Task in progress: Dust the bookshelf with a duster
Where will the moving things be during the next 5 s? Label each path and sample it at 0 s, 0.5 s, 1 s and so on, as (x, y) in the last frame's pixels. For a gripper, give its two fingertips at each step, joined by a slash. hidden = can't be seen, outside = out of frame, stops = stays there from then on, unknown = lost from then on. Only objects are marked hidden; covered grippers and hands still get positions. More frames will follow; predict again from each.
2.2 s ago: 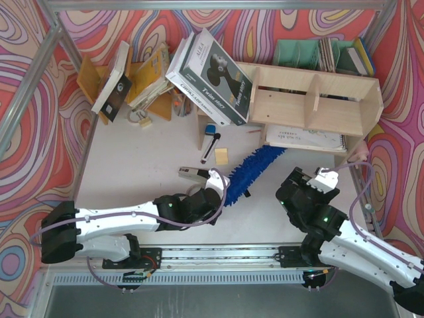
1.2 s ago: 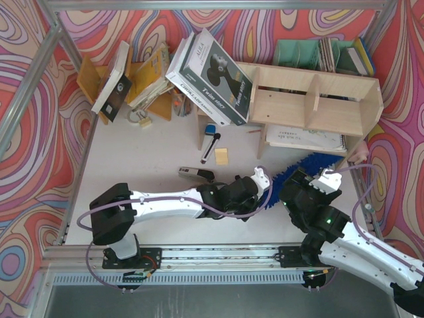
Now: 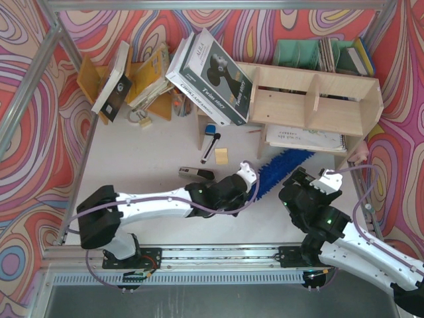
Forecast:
blue fluffy duster: (274, 174) (293, 175) (293, 176) (292, 177) (293, 178) (294, 179) (294, 180) (294, 180) (294, 181) (279, 177) (265, 174)
robot's left gripper: (240, 202)/(244, 206) (256, 204)/(260, 208) (253, 209)/(257, 214) (254, 200)/(258, 204) (254, 205)/(258, 209) (251, 209)/(255, 214) (246, 212)/(250, 217) (252, 209)/(256, 214) (250, 210)/(254, 215) (250, 212)/(254, 217) (232, 205)/(237, 209)

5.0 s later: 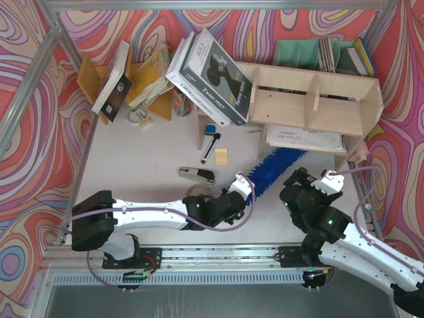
blue fluffy duster: (266, 174) (253, 172) (250, 175) (253, 174) (250, 174) (251, 174) (252, 174) (256, 176) (253, 181) (239, 186) (220, 182)
robot's left gripper: (233, 205)/(238, 209) (219, 210)/(225, 213) (214, 218)/(220, 222) (214, 222)/(219, 226) (213, 217)/(219, 221) (214, 218)/(219, 222) (213, 213)/(218, 217) (218, 216)/(223, 220) (204, 217)/(209, 222) (183, 221)/(188, 227) (165, 215)/(170, 221)

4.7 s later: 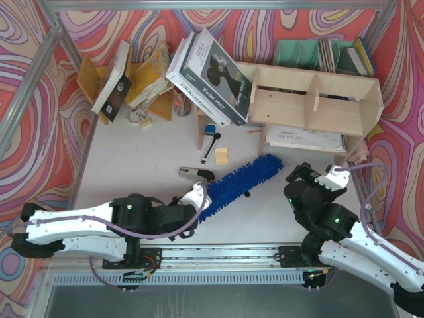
blue fluffy duster: (232, 188) (213, 178) (222, 169) (232, 161) (239, 154) stops
robot's left gripper: (178, 219)/(182, 225) (158, 213)/(163, 219) (169, 196)/(175, 201) (204, 194)/(210, 198) (214, 203)/(220, 206) (210, 202)/(216, 205) (212, 202)/(218, 205) (211, 200)/(217, 203) (211, 202)/(218, 206) (210, 201)/(216, 205) (208, 198)/(214, 201)

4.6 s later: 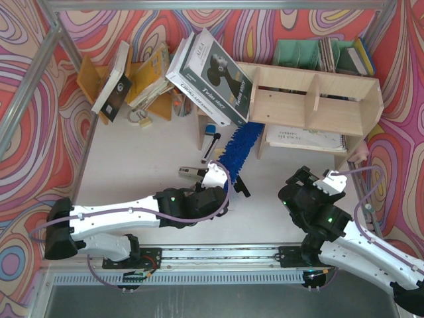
blue fluffy duster: (237, 154) (237, 156) (237, 157) (237, 158) (240, 160) (240, 161) (237, 161) (235, 168) (222, 160) (208, 154) (215, 155)
robot's left gripper: (208, 200)/(214, 204) (208, 199)/(214, 202) (213, 211)/(219, 215) (205, 199)/(211, 202) (211, 210)/(217, 214) (209, 209)/(215, 213) (207, 214)/(213, 218) (204, 218)/(210, 221) (203, 203)/(209, 206) (195, 198)/(201, 200) (175, 195)/(182, 196)

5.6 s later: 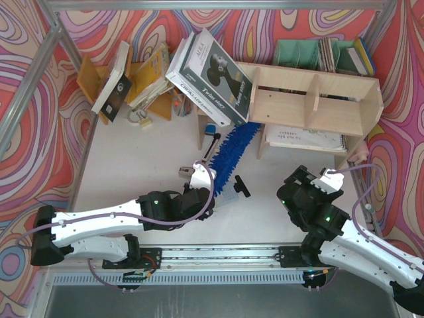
blue fluffy duster: (229, 157) (222, 156) (204, 153) (196, 152) (196, 152) (196, 152) (197, 153) (195, 153) (194, 152) (199, 157) (198, 153)
robot's left gripper: (201, 201)/(207, 204) (203, 198)/(209, 201) (181, 194)/(188, 195) (181, 197)/(188, 199) (183, 208)/(189, 210) (179, 196)/(186, 198) (179, 203)/(185, 205) (180, 207)/(187, 208) (177, 194)/(184, 195) (179, 210)/(186, 211) (181, 197)/(187, 198)

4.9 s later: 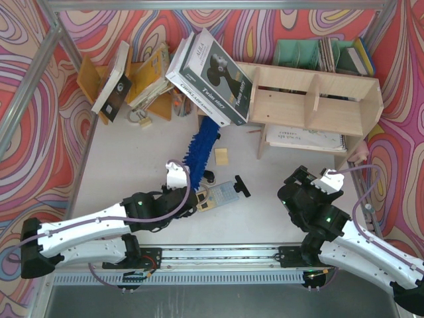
blue fluffy duster: (199, 153) (197, 152) (205, 153) (213, 156) (219, 159) (213, 164) (208, 169) (221, 171) (240, 166) (259, 165) (278, 164)
robot's left gripper: (181, 201)/(188, 202) (180, 197)/(187, 198) (183, 208)/(189, 209) (182, 192)/(189, 195) (191, 201)/(197, 204) (180, 209)/(186, 213) (160, 212)/(165, 217) (167, 216)/(171, 222) (189, 203)/(193, 210) (210, 190)/(214, 196) (221, 197)/(225, 203)
robot's right gripper: (299, 170)/(321, 184) (299, 170)/(321, 184) (298, 170)/(320, 184) (299, 170)/(321, 184) (299, 170)/(321, 184) (297, 159)/(321, 172) (294, 147)/(319, 160) (299, 131)/(326, 144) (310, 123)/(337, 138) (310, 121)/(337, 135) (306, 124)/(334, 138)

